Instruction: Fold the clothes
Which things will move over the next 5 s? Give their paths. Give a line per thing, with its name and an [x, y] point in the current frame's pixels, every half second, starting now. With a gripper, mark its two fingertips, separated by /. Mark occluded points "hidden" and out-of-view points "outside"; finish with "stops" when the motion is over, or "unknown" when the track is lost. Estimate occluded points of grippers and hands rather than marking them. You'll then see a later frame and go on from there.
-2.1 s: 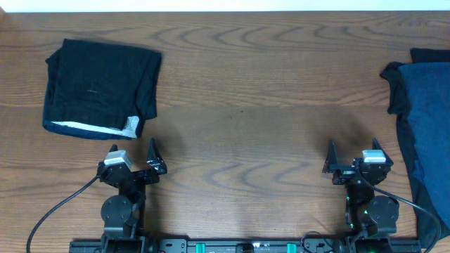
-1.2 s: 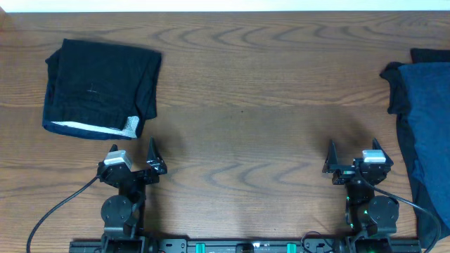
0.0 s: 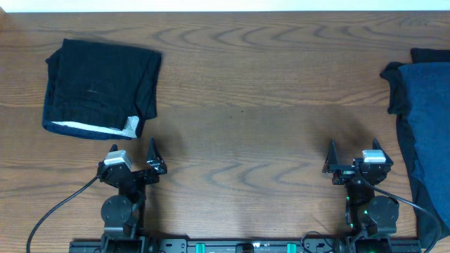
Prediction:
robot's right gripper: [332, 141]/[372, 140] [332, 141]/[372, 140] [333, 140]/[373, 140] [355, 126]/[401, 128] [377, 68]/[427, 75] [436, 74]/[443, 75] [422, 84]/[422, 84] [396, 88]/[396, 88] [388, 85]/[390, 85] [403, 55]/[415, 57] [399, 68]/[418, 68]

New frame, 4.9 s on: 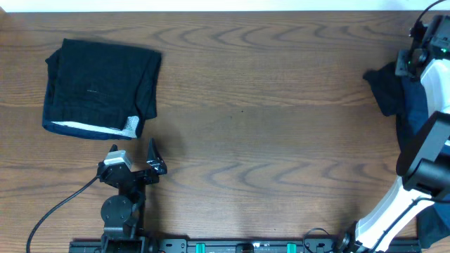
blue shorts: [437, 134] [437, 134] [437, 134] [437, 134] [435, 125] [433, 116] [375, 106] [331, 128] [318, 130] [304, 131] [300, 131]
robot's right gripper: [404, 63]/[420, 64] [397, 73]/[416, 74] [401, 81]/[416, 81] [410, 80]/[410, 80] [444, 62]/[444, 62] outside [313, 41]/[313, 41] [242, 98]/[242, 98] [226, 111]/[226, 111] [219, 131]/[232, 120] [323, 80]/[323, 80]

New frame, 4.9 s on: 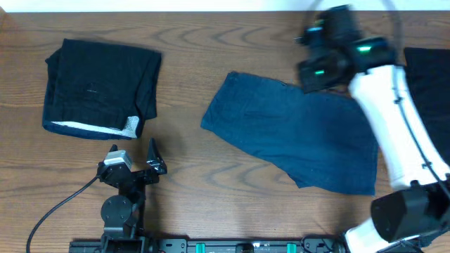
blue shorts: [300, 131] [300, 131] [291, 126] [278, 125] stops
black unfolded garment: [420, 132] [420, 132] [420, 132] [420, 132] [420, 132] [424, 134] [429, 137] stops
robot's right gripper: [306, 79]/[306, 79] [324, 106]/[324, 106] [306, 104]/[306, 104] [296, 106]/[296, 106] [354, 90]/[354, 90] [370, 105]/[370, 105] [415, 106]/[416, 106] [414, 76]/[415, 77] [396, 89]/[396, 89] [394, 88]/[394, 88] [402, 78]/[406, 80]

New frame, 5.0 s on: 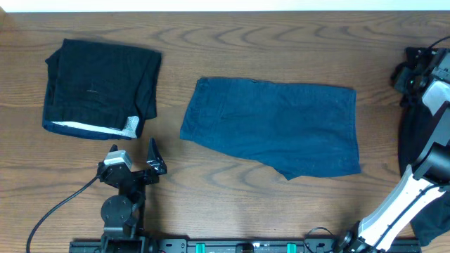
robot's left gripper: [117, 146]/[152, 139] [117, 146]/[152, 139] [117, 146]/[152, 139] [117, 146]/[152, 139] [117, 146]/[152, 139] [116, 146]/[152, 139] [124, 144]/[161, 143] [132, 117]/[170, 113] [176, 129]/[177, 129] [196, 135]/[196, 135] [204, 146]/[204, 146]
robot's right gripper: [402, 78]/[406, 80] [409, 47]/[418, 51] [333, 114]/[333, 114] [317, 157]/[317, 157] [315, 152]/[315, 152] [315, 150]/[315, 150] [315, 150]/[315, 150] [316, 150]/[316, 150] [318, 142]/[318, 142] [320, 145]/[322, 145] [319, 171]/[319, 171]

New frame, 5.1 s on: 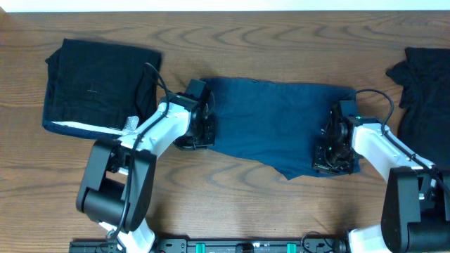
blue shorts: [278, 125] [272, 117] stops
robot's left gripper: [204, 147]/[205, 147] [204, 147]/[205, 147] [204, 147]/[204, 147] [195, 99]/[213, 99] [191, 73]/[208, 75] [194, 82]/[210, 84] [191, 81]/[208, 82] [188, 80]/[206, 80] [189, 82]/[208, 81] [192, 84]/[205, 84] [198, 77]/[200, 77]
robot's right gripper: [319, 171]/[319, 171] [315, 155]/[316, 155] [313, 155]/[316, 156] stops

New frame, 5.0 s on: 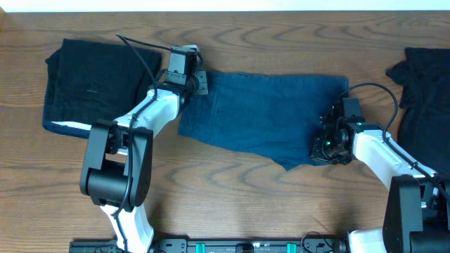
blue shorts: [272, 116] [272, 117] [272, 117] [272, 117] [272, 117] [272, 117] [271, 117] [268, 116] [265, 115] [260, 119] [256, 122]
robot's left gripper: [198, 77]/[200, 77] [198, 81]/[199, 81] [198, 82]/[199, 82] [198, 81]/[199, 81] [198, 81]/[199, 81] [198, 81]/[199, 81] [198, 81]/[199, 81] [197, 79]/[198, 79] [188, 92]/[188, 92] [179, 134]/[179, 134] [183, 149]/[184, 149]
robot's right gripper: [311, 154]/[316, 156] [315, 147]/[325, 149] [351, 93]/[365, 98] [355, 79]/[366, 83] [345, 79]/[354, 80] [339, 79]/[351, 79] [340, 79]/[344, 79] [336, 79]/[336, 79] [339, 96]/[339, 96] [330, 149]/[330, 149] [328, 160]/[328, 160]

